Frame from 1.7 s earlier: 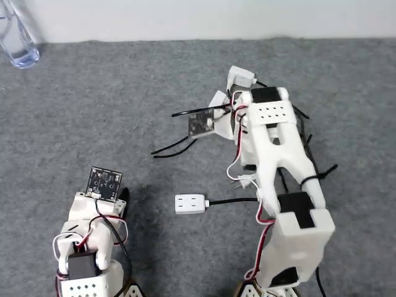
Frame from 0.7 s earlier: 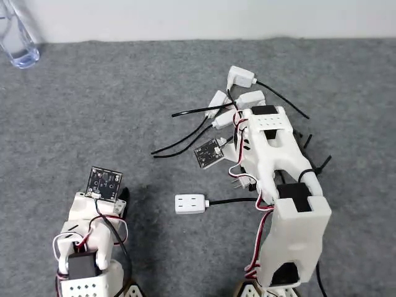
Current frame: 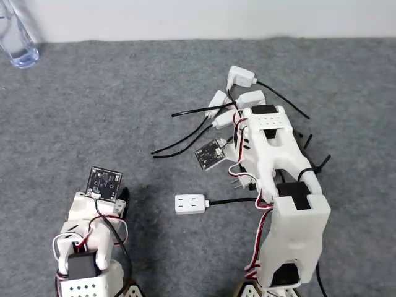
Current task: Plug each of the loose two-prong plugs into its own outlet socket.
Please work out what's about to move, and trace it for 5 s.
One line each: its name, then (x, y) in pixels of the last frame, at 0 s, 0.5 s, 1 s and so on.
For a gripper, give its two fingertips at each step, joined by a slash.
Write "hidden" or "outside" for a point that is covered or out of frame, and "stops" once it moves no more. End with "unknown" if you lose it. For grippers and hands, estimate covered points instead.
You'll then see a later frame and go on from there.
white two-prong plug with black cord: (247, 180) (248, 184) (249, 182) (248, 183) (248, 180) (247, 170) (245, 165) hidden hidden (218, 173) (208, 177)
left gripper: (122, 189)/(126, 187) (122, 189)/(126, 187) (122, 189)/(126, 187) (122, 189)/(126, 187) (122, 189)/(126, 187) (122, 189)/(126, 187) (122, 189)/(126, 187) (122, 189)/(126, 187) (121, 188)/(126, 186) (130, 174)/(148, 173) (141, 162)/(168, 161)
right gripper: (244, 172)/(252, 190) (244, 176)/(251, 192) (246, 175)/(254, 192) (248, 176)/(255, 191) (249, 173)/(254, 185) (250, 164)/(252, 176) (248, 160)/(249, 172) (247, 160)/(249, 172) (246, 160)/(248, 173) (232, 165)/(232, 177) (212, 171)/(211, 183)

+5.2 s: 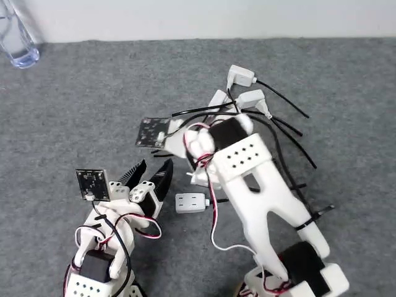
white two-prong plug with black cord: (202, 179) (190, 184) (178, 188) (175, 188) (171, 187) (170, 188) (174, 182) (184, 189) (184, 195) (183, 197) (183, 198)
left gripper: (144, 160)/(171, 159) (144, 161)/(170, 160) (144, 161)/(168, 161) (143, 162)/(167, 163) (143, 163)/(166, 165) (124, 163)/(149, 165) (62, 183)/(84, 166) (68, 181)/(91, 166) stops
right gripper: (206, 174)/(204, 186) (194, 178)/(192, 190) (183, 183)/(180, 194) (179, 182)/(177, 194) (176, 182)/(173, 194) (175, 182)/(172, 194) (178, 176)/(176, 188) (187, 184)/(186, 196) (187, 189)/(186, 200) (186, 191)/(186, 202) (186, 192)/(186, 204)

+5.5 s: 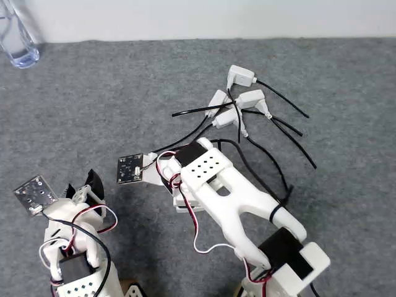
white outlet socket with black cord: (191, 203) (184, 202) (188, 202) (186, 202) (186, 202) (186, 202) (187, 203) (191, 203) (200, 202) hidden (225, 92)
right gripper: (186, 194)/(186, 206) (175, 194)/(175, 206) (185, 198)/(186, 212) (183, 197)/(184, 212) (183, 197)/(184, 212) (183, 195)/(185, 213) (185, 195)/(187, 215) (190, 195)/(192, 214) (200, 194)/(203, 212) (217, 159)/(224, 174) (225, 113)/(235, 112)

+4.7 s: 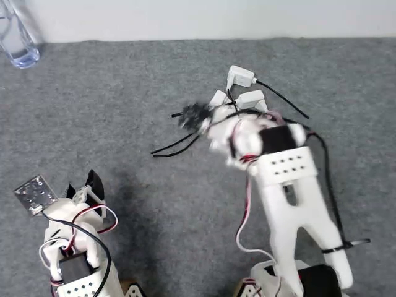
white outlet socket with black cord: hidden (225, 92) (220, 81) (216, 81) hidden hidden hidden (200, 127) stops
left gripper: (69, 183)/(92, 169) (70, 184)/(93, 170) (70, 184)/(93, 170) (70, 184)/(93, 170) (71, 184)/(93, 170) (85, 190)/(102, 179) (99, 195)/(110, 189) (113, 200)/(118, 198) (116, 201)/(120, 198) (118, 201)/(123, 199) (121, 201)/(125, 199)
right gripper: (226, 136)/(235, 148) (223, 97)/(235, 88) (220, 87)/(233, 75) (216, 87)/(238, 66) (222, 108)/(247, 85) (245, 139)/(261, 124) (269, 170)/(275, 163) (293, 202)/(288, 202) stops

